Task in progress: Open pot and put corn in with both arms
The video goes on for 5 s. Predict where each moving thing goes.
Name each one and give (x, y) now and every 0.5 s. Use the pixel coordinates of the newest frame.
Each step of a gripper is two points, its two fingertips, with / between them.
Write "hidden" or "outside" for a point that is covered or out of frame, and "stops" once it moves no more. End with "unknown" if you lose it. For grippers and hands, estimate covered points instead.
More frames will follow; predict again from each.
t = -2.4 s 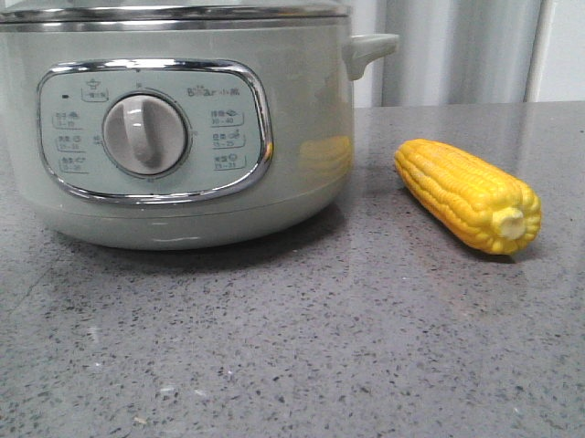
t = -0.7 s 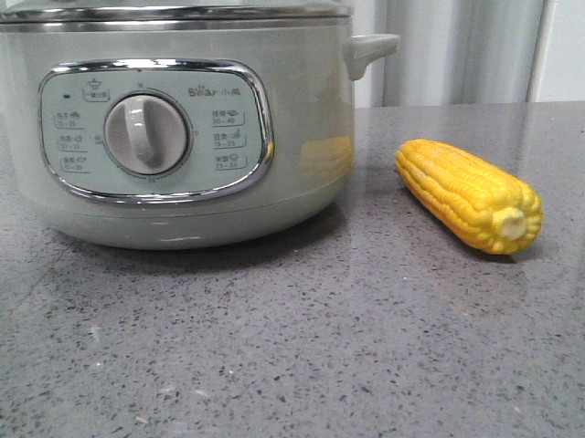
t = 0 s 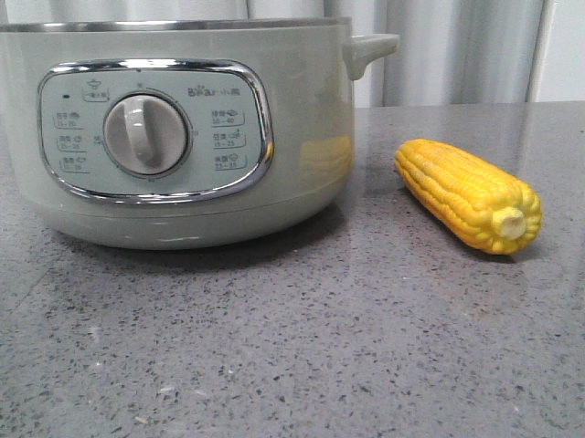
glass pot lid with metal rim: hidden hidden hidden hidden (5, 188) (8, 207) stops
yellow corn cob: (467, 195) (467, 195) (467, 195) (467, 195) (467, 195) (467, 195) (467, 195) (467, 195) (460, 196) (455, 196) (488, 159)
right gripper: outside outside outside outside outside outside outside outside (456, 170)/(516, 178) (435, 181)/(491, 188) (454, 182)/(501, 185)

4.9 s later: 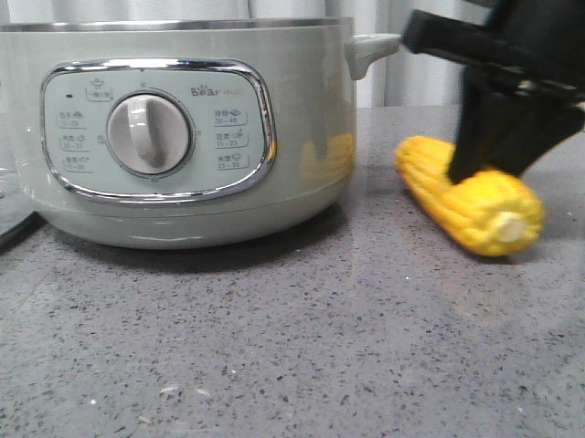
yellow corn cob: (469, 195) (565, 13) hidden (200, 13) hidden hidden hidden hidden hidden hidden hidden
right gripper: (454, 182)/(501, 185) outside outside (190, 7)/(243, 5) (198, 4)/(245, 12) outside outside outside outside outside outside

